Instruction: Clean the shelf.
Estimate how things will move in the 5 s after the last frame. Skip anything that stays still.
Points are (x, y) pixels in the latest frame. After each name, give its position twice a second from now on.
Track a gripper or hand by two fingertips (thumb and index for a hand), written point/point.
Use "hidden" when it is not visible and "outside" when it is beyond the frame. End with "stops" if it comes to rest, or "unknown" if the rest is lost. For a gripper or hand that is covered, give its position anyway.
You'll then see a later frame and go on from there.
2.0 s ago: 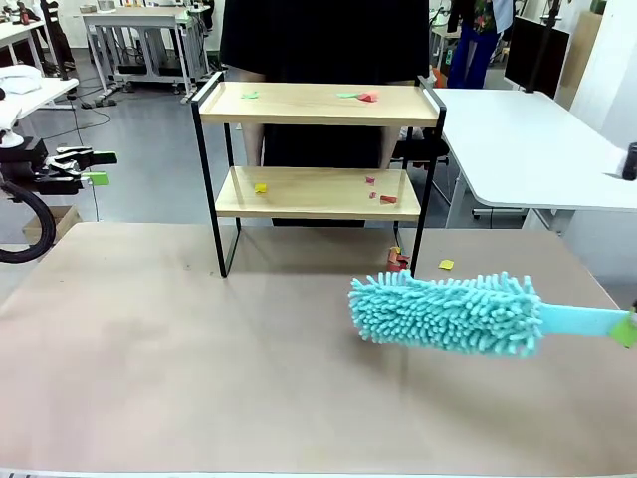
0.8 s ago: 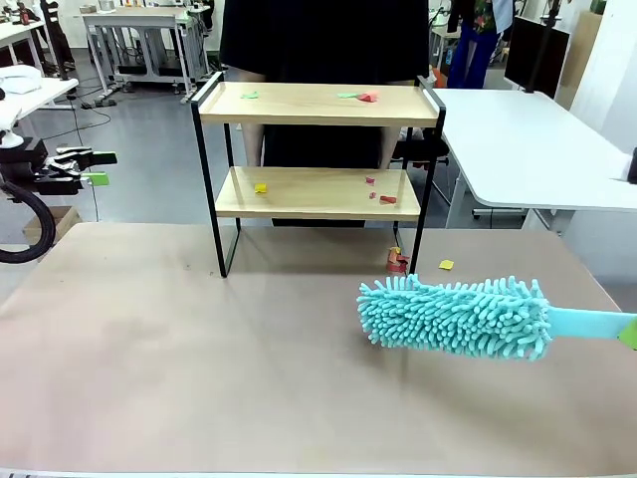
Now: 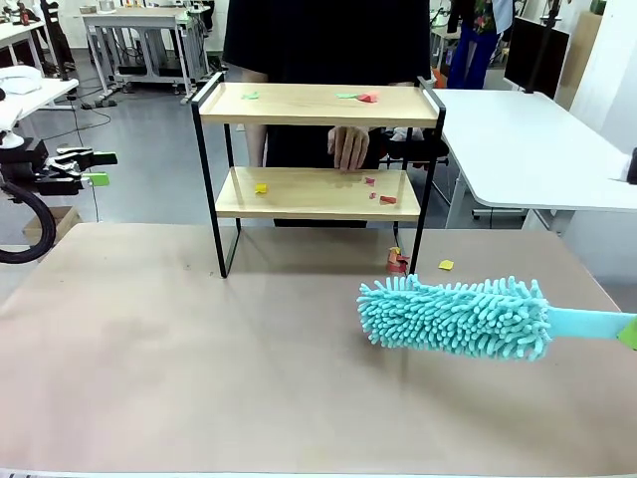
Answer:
turquoise microfiber duster: (500, 319) (500, 319) (500, 319) (495, 318) (431, 291) (344, 239) (319, 221) (309, 214) (283, 190) (260, 171) (255, 166)
hand on the right: (330, 152)/(336, 167) (331, 157)/(336, 172) (332, 158)/(337, 173) (332, 158)/(337, 173) outside (376, 162)/(381, 170) outside outside outside outside outside
robot's right gripper: (633, 343)/(630, 346) (633, 343)/(630, 346) (633, 343)/(630, 346) (631, 343)/(628, 346) (537, 321)/(533, 323) (412, 276)/(406, 275) (362, 257)/(355, 256) (367, 258)/(360, 256) (325, 227)/(317, 224) (284, 205)/(276, 201) (269, 199)/(261, 195)

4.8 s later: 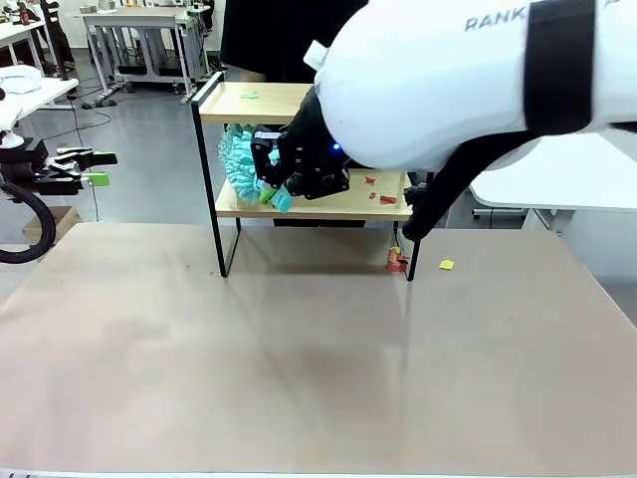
turquoise microfiber duster: (254, 168) (256, 163) (251, 161) (245, 171) (246, 177) (258, 177) (312, 173) (371, 173) (406, 174) (405, 173) (390, 176)
crumpled yellow paper scrap: hidden hidden (261, 187) hidden hidden hidden hidden hidden (417, 267) stops
pink paper scrap: (370, 180) hidden hidden hidden hidden hidden hidden hidden (421, 266) stops
red paper scrap: (388, 199) hidden (388, 199) (388, 199) (388, 199) (388, 199) hidden hidden (393, 264) stops
robot's right gripper: (273, 202)/(265, 198) (265, 193)/(257, 189) (246, 187)/(238, 184) (236, 210)/(229, 208) (237, 212)/(230, 209) (247, 214)/(240, 211) (311, 212)/(304, 209) (391, 211)/(384, 208) (422, 206)/(414, 203) (423, 211)/(416, 208) (417, 208)/(410, 206)

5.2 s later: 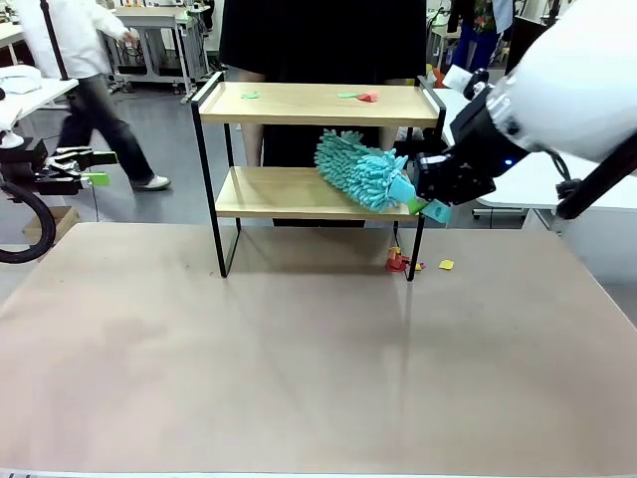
turquoise microfiber duster: (379, 177) (382, 214) (432, 261) (479, 315) (492, 332) (498, 338) stops
hand on the right: outside outside outside outside outside outside (369, 170)/(375, 182) (345, 138)/(350, 151) (321, 107)/(325, 119) (298, 75)/(301, 88) (297, 74)/(301, 88)
robot's right gripper: (418, 213)/(411, 212) (444, 238)/(439, 237) (520, 277)/(518, 278) (615, 322)/(615, 325) outside stops

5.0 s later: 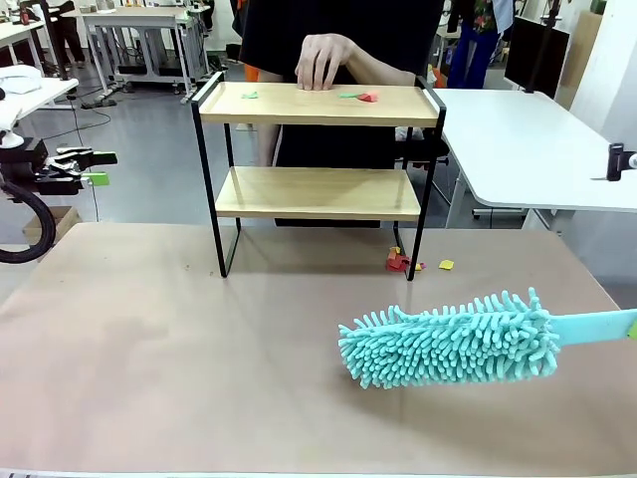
turquoise microfiber duster: (498, 338) (468, 310) (364, 179) (253, 72) (193, 13) (201, 18) (198, 29) (210, 43) (220, 64) (223, 84) (232, 90)
hand on the right: (297, 74)/(301, 88) (298, 69)/(300, 81) (347, 63)/(351, 53) outside outside outside outside outside outside outside outside
robot's right gripper: outside (605, 317)/(607, 319) (480, 199)/(476, 197) (271, 58)/(259, 51) (221, 43)/(210, 36) (221, 47)/(210, 41) (216, 54)/(205, 49) (225, 74)/(215, 69) (223, 83)/(214, 79) (226, 110)/(217, 106) (226, 108)/(217, 105)

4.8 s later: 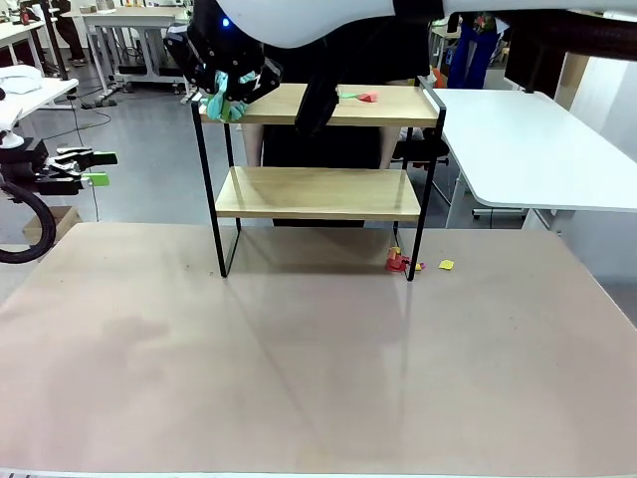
turquoise microfiber duster: (224, 93) (244, 86) (314, 93) (393, 102) (416, 93) (438, 84) (423, 54) (375, 50) (310, 115) (386, 244) (431, 292)
green paper scrap: hidden (269, 95) (339, 98) hidden hidden hidden (433, 111) (433, 111) hidden (433, 111) (433, 111)
green paper strip: (347, 96) (347, 96) (350, 96) hidden hidden (454, 247) (454, 247) (454, 247) (454, 247) (454, 247) hidden
robot's right gripper: (224, 113)/(215, 109) (243, 104)/(234, 100) (316, 114)/(307, 111) (396, 126)/(387, 123) (449, 125)/(439, 122) (463, 110)/(453, 107) (447, 90)/(437, 86) (410, 79)/(401, 73) (396, 157)/(391, 152) (497, 247)/(495, 244) (548, 298)/(547, 296)

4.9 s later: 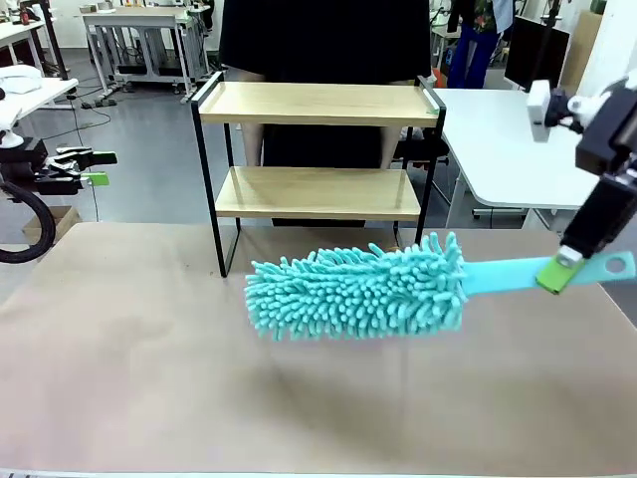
turquoise microfiber duster: (433, 285) (423, 319) (422, 325) (424, 319) (422, 294) (421, 269) (423, 246) (425, 226) (421, 217) (419, 218) (415, 219)
robot's left gripper: (108, 180)/(116, 158) (108, 180)/(116, 158) (108, 180)/(116, 158) (108, 180)/(116, 158) (108, 180)/(116, 158) (100, 175)/(112, 157) (118, 199)/(129, 184) (157, 228)/(164, 214) (165, 237)/(170, 222) (169, 236)/(174, 221) (199, 239)/(204, 217)
robot's right gripper: (545, 288)/(544, 286) (533, 327)/(533, 325) (532, 328)/(532, 325) (533, 327)/(532, 325) (532, 325)/(531, 323) (526, 276)/(528, 275) (541, 260)/(545, 262) (529, 236)/(533, 238) (525, 231)/(528, 233) (522, 232)/(526, 234) (513, 234)/(516, 237)

